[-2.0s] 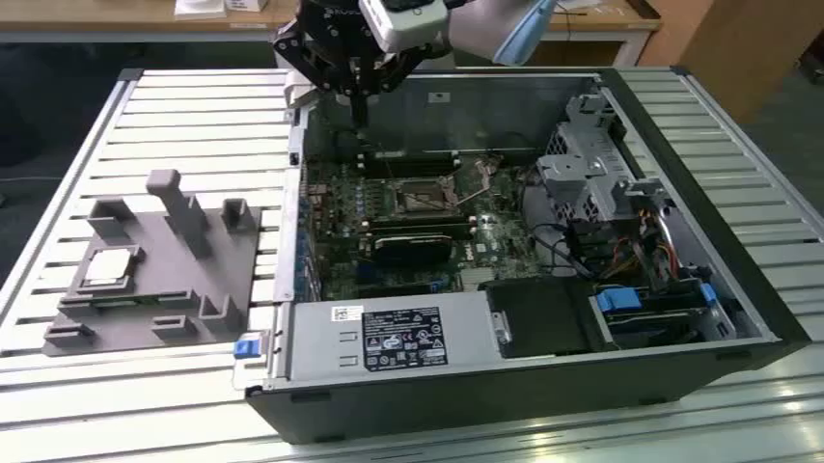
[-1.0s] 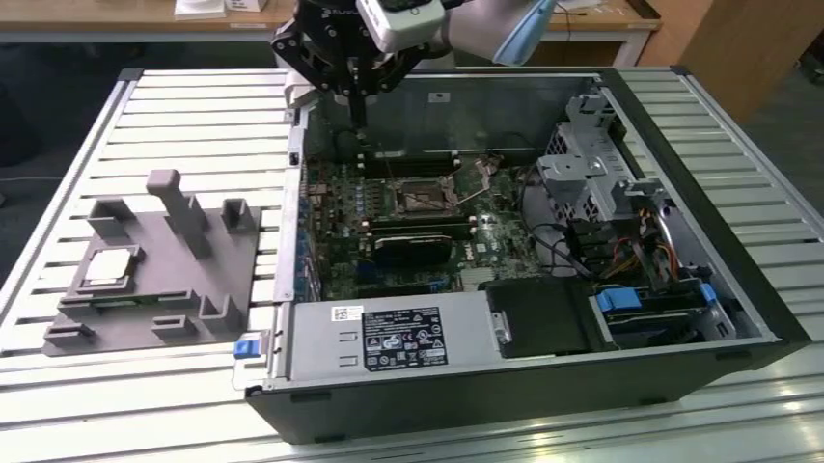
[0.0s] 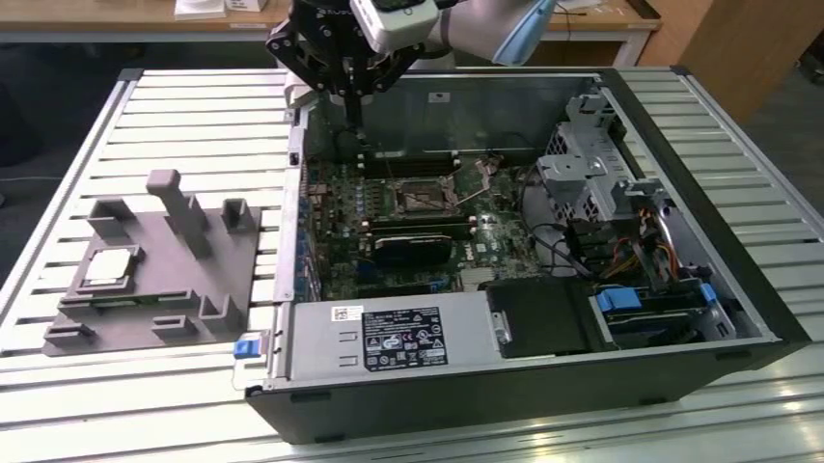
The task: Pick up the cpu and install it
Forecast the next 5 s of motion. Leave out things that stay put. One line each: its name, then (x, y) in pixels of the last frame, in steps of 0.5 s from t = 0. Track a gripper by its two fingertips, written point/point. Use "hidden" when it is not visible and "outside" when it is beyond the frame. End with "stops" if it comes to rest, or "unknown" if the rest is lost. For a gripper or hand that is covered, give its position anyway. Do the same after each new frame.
gripper: (358, 133)/(357, 133) (356, 134)/(356, 134) (355, 134)/(354, 134) (353, 134)/(352, 134) (351, 134)/(350, 134) (348, 134)/(348, 134) (347, 134)/(346, 134) (345, 134)/(344, 134) (340, 134)/(340, 134) (333, 135)/(332, 135) (323, 135)/(322, 135)

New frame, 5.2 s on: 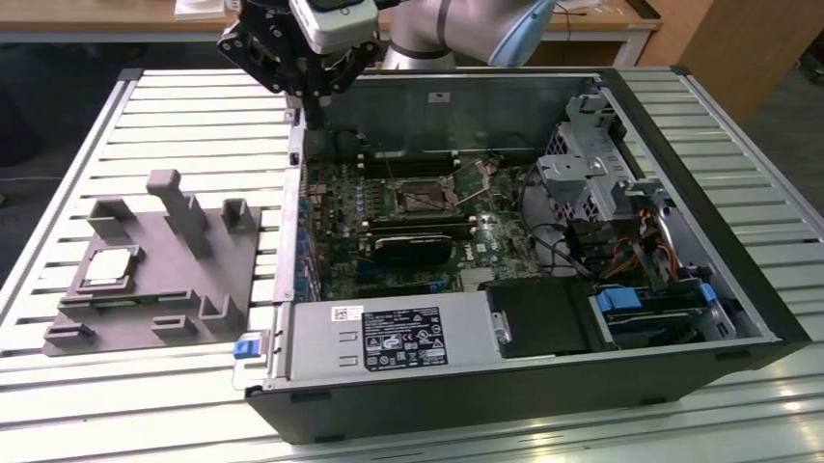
gripper: (319, 135)/(319, 135) (310, 136)/(310, 136) (303, 136)/(302, 136) (295, 136)/(294, 136) (288, 137)/(287, 137) (282, 137)/(281, 137) (276, 137)/(275, 137) (270, 138)/(269, 138) (264, 138)/(264, 138) (258, 138)/(257, 138) (252, 138)/(251, 138)

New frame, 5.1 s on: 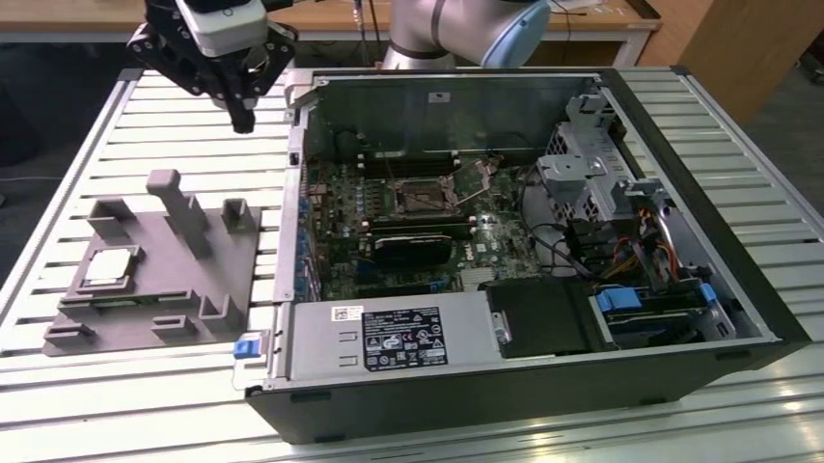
gripper: (251, 138)/(250, 138) (244, 139)/(244, 139) (239, 139)/(238, 139) (233, 139)/(232, 139) (226, 140)/(226, 140) (219, 140)/(218, 140) (212, 140)/(211, 140) (204, 141)/(203, 141) (195, 141)/(194, 141) (189, 142)/(189, 142) (186, 146)/(185, 146)

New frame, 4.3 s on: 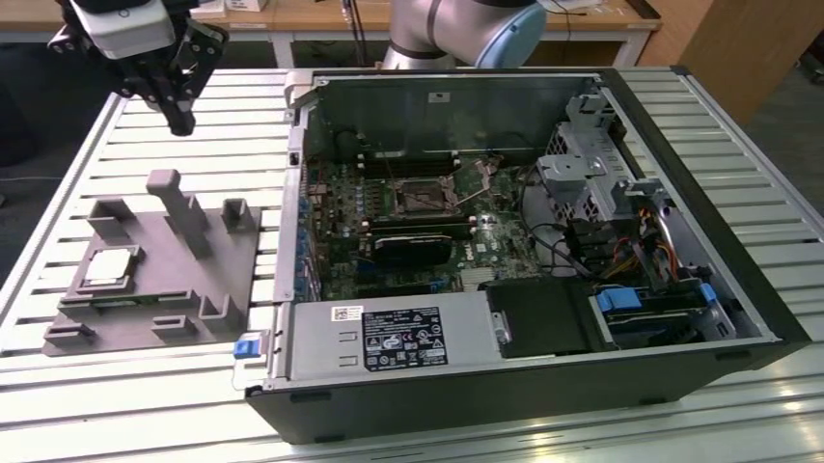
gripper: (191, 142)/(190, 142) (187, 144)/(187, 144) (183, 148)/(183, 148) (168, 150)/(168, 150) (155, 151)/(155, 151) (145, 151)/(144, 151) (137, 152)/(137, 152) (129, 152)/(129, 152) (122, 153)/(121, 153) (115, 153)/(114, 153) (108, 154)/(107, 154)

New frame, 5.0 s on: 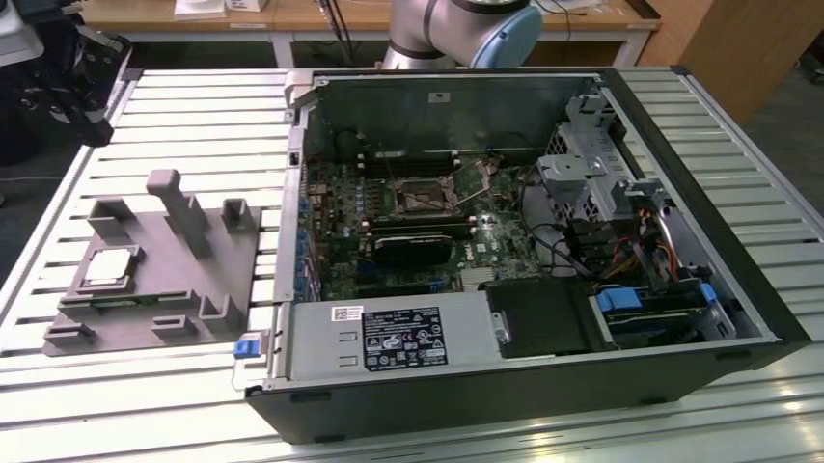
gripper: (108, 154)/(107, 154) (102, 154)/(101, 154) (95, 154)/(94, 154) (88, 155)/(87, 155) (82, 155)/(81, 155) (75, 156)/(74, 156) (68, 156)/(68, 156) (62, 156)/(61, 156) (54, 157)/(54, 157) (46, 158)/(46, 158) (38, 159)/(37, 159)

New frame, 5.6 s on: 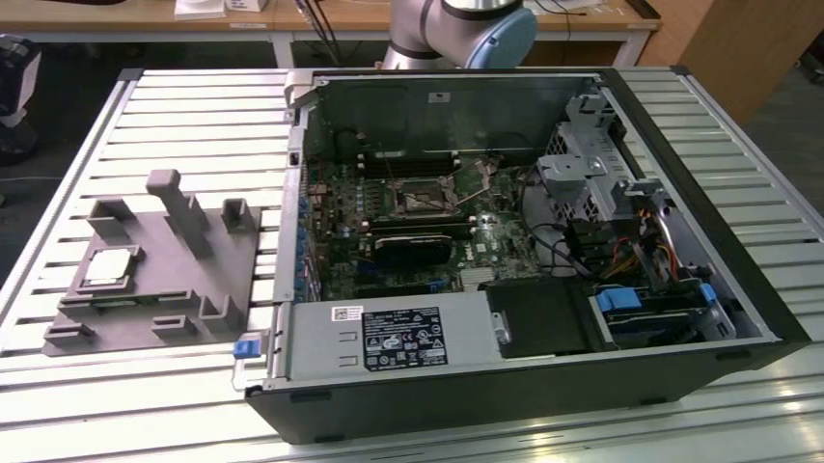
gripper: (32, 159)/(32, 159) (32, 159)/(31, 159) (33, 160)/(32, 160) (34, 162)/(34, 162) (37, 164)/(36, 164) (39, 168)/(39, 168) (42, 170)/(41, 170) (44, 173)/(43, 173) (47, 177)/(47, 177) (57, 182)/(45, 182) (72, 186)/(39, 187)

